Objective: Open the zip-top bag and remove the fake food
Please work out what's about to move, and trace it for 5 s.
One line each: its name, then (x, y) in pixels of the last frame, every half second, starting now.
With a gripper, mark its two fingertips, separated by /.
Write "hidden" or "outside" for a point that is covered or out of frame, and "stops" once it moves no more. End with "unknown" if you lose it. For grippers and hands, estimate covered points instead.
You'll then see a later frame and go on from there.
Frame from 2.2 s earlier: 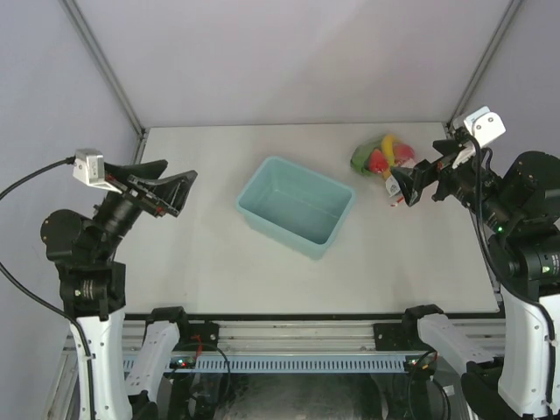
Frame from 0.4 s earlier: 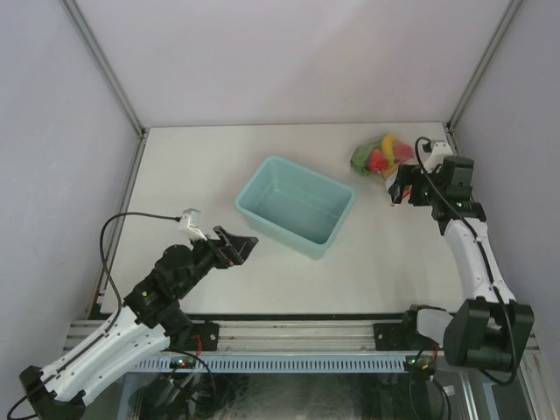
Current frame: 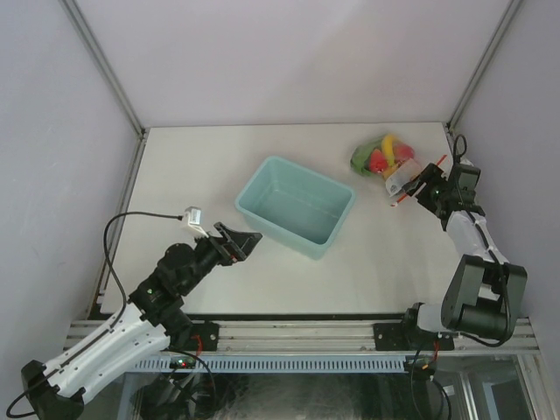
teal plastic bin: (295, 207) (295, 207) (295, 207) (295, 207) (295, 207) (283, 209) (251, 213) (232, 214) (229, 216) stops
clear zip-top bag of fake food: (392, 165) (392, 165) (391, 163) (390, 169) (388, 178) (373, 199) (339, 216) (312, 207) (309, 208) (310, 212) (312, 221)
orange fake peach: (413, 175) (413, 175) (413, 171) (407, 167) (401, 167) (384, 185) (350, 202) (325, 196) stops
robot's left gripper: (243, 238)/(260, 234) (243, 236)/(260, 231) (244, 236)/(261, 234) (261, 227)/(281, 233) (292, 209)/(314, 222) (305, 205)/(327, 222) (282, 217)/(302, 240) (261, 196)/(281, 211) (281, 203)/(297, 218) (298, 199)/(298, 199) (312, 201)/(312, 201)
robot's right gripper: (405, 187)/(419, 198) (403, 193)/(408, 200) (403, 192)/(404, 192) (402, 180)/(402, 180) (402, 177)/(402, 177) (369, 187)/(369, 187) (319, 185)/(319, 185) (294, 185)/(294, 185) (296, 184)/(296, 184) (310, 182)/(310, 182) (358, 182)/(371, 172)

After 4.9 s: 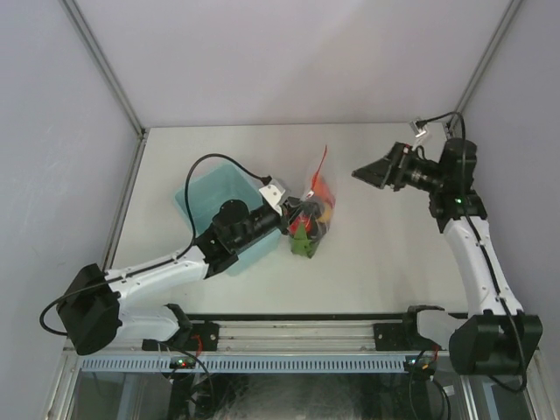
teal plastic bin: (227, 218) (227, 218) (229, 218) (220, 200) (198, 159) (193, 156) stops
clear zip-top bag of fake food: (312, 216) (316, 241) (294, 260) (271, 253) (273, 212) (314, 207) (338, 243) (338, 248) stops
orange fake peach: (322, 192) (330, 210) (310, 234) (290, 237) (296, 218) (339, 214) (366, 237) (365, 242) stops
robot's left gripper: (309, 201)/(309, 201) (317, 221)/(317, 221) (293, 242)/(293, 242) (248, 228)/(248, 228) (238, 170)/(238, 170) (259, 189)/(277, 206) (288, 207)/(305, 230) (308, 224)/(308, 224) (311, 230)/(311, 230) (309, 230)/(309, 230) (306, 225)/(306, 225)
robot's right gripper: (351, 173)/(361, 173) (338, 229)/(334, 189) (302, 236)/(302, 236) (264, 221)/(264, 221) (268, 180)/(269, 180) (318, 186)/(318, 186) (327, 224)/(327, 224) (328, 236)/(324, 214) (300, 234)/(298, 221) (298, 224)/(297, 222) (310, 219)/(310, 217)

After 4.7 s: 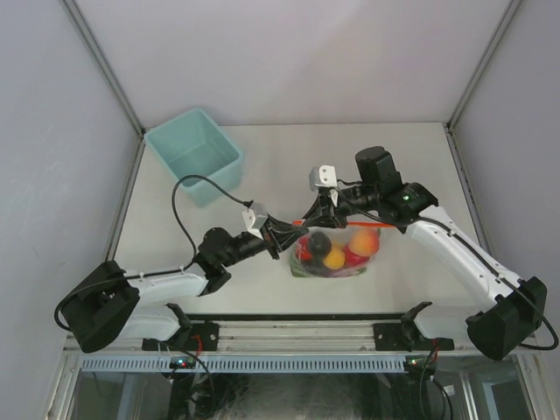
clear zip-top bag of fake food: (337, 249) (335, 249) (336, 249) (338, 250) (337, 251) (336, 250) (334, 249) (332, 247) (330, 244) (328, 241) (328, 237)
orange fake peach: (364, 242) (362, 242) (363, 244) (365, 247) (364, 247) (363, 246) (362, 245) (360, 244) (357, 242) (354, 239) (354, 234)
robot's left gripper: (308, 228)/(308, 228) (305, 224)/(305, 224) (309, 226)/(309, 226) (310, 229)/(310, 229) (310, 230)/(310, 230) (309, 227)/(309, 227) (305, 223)/(305, 223) (303, 220)/(303, 220) (301, 218)/(301, 218) (296, 215)/(296, 215) (292, 216)/(292, 216)
robot's right gripper: (303, 222)/(303, 220) (314, 219)/(314, 218) (321, 221)/(321, 219) (324, 227)/(324, 225) (330, 227)/(329, 226) (332, 226)/(332, 224) (334, 225)/(334, 224) (338, 222)/(338, 220) (343, 220)/(343, 219) (345, 219)/(345, 217) (353, 215)/(353, 213)

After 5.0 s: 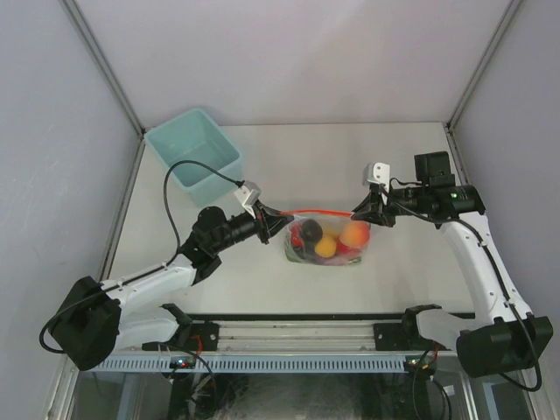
clear zip-top bag of fake food: (328, 237) (325, 235) (323, 232) (319, 231) (316, 229) (318, 232) (320, 231) (320, 230) (321, 230) (323, 227) (342, 198)
orange fake peach: (354, 234) (352, 232) (350, 229) (346, 227) (342, 226) (345, 230) (347, 231) (346, 227) (346, 226) (349, 223) (362, 210)
robot's left gripper: (292, 216)/(292, 216) (289, 215)/(289, 215) (287, 211)/(287, 211) (283, 209)/(283, 209) (280, 206)/(280, 206) (286, 213)/(286, 213) (294, 221)/(294, 221) (295, 223)/(295, 223) (296, 224)/(296, 224) (297, 225)/(297, 225) (315, 165)/(315, 166)
robot's right gripper: (352, 215)/(352, 213) (358, 212)/(358, 210) (363, 210)/(364, 208) (367, 211)/(367, 209) (372, 210)/(372, 209) (353, 230)/(355, 204) (331, 215)/(335, 200) (329, 204)/(336, 192) (332, 200)/(341, 180) (321, 203)/(321, 203) (357, 173)/(357, 173)

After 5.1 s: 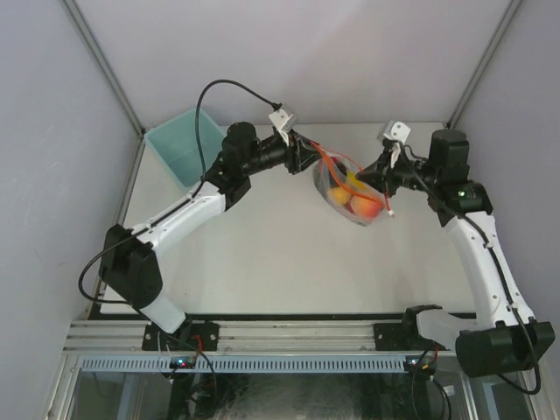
clear zip-top bag of fake food: (350, 186) (341, 200) (332, 214) (326, 224) (325, 224) (320, 223) (320, 229) stops
orange fake peach: (367, 205) (354, 217) (342, 230) (333, 238) (332, 238) (328, 237) (320, 244) stops
robot's left gripper: (319, 147)/(324, 153) (258, 193)/(275, 196) (284, 213)/(289, 215) (284, 219)/(301, 219) (293, 214)/(295, 214) (280, 224)/(280, 224) (263, 240)/(267, 238) (252, 225)/(263, 224) (285, 221)/(296, 222) (303, 233)/(316, 237) (310, 237)/(325, 242)
robot's right gripper: (354, 176)/(354, 176) (316, 215)/(316, 215) (317, 211)/(317, 211) (319, 210)/(319, 210) (318, 211)/(318, 211) (314, 216)/(314, 215) (312, 219)/(312, 219) (306, 224)/(306, 224) (306, 225)/(306, 224) (305, 226)/(306, 226) (319, 229)/(319, 222)

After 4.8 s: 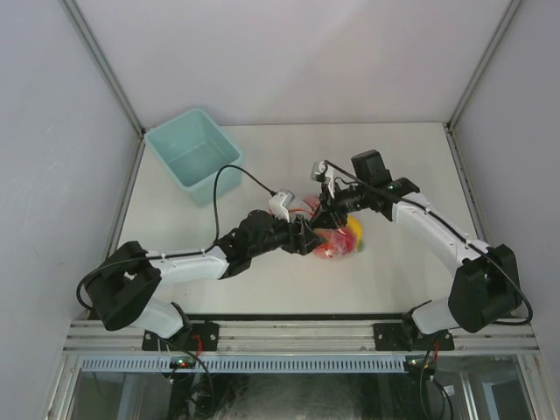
clear zip-top bag of fake food: (319, 228) (319, 231) (319, 235) (320, 240) (319, 241) (319, 241) (319, 241) (318, 242) (317, 245) stops
orange fake peach: (322, 247) (319, 248) (318, 252) (317, 259) (313, 263) (305, 263) (299, 266) (296, 272) (288, 276) (278, 273) (269, 252)
robot's left gripper: (309, 235)/(324, 240) (312, 236)/(327, 243) (310, 241)/(325, 255) (308, 251)/(325, 270) (306, 249)/(326, 269) (303, 251)/(318, 265) (298, 259)/(313, 272) (293, 272)/(308, 282) (285, 281)/(299, 290) (279, 275)/(291, 283) (264, 254)/(279, 263)
robot's right gripper: (309, 226)/(310, 223) (333, 230)/(333, 224) (325, 238)/(325, 238) (323, 247)/(323, 247) (319, 253)/(319, 253) (318, 255)/(318, 255) (322, 244)/(322, 244) (321, 239)/(321, 238) stops

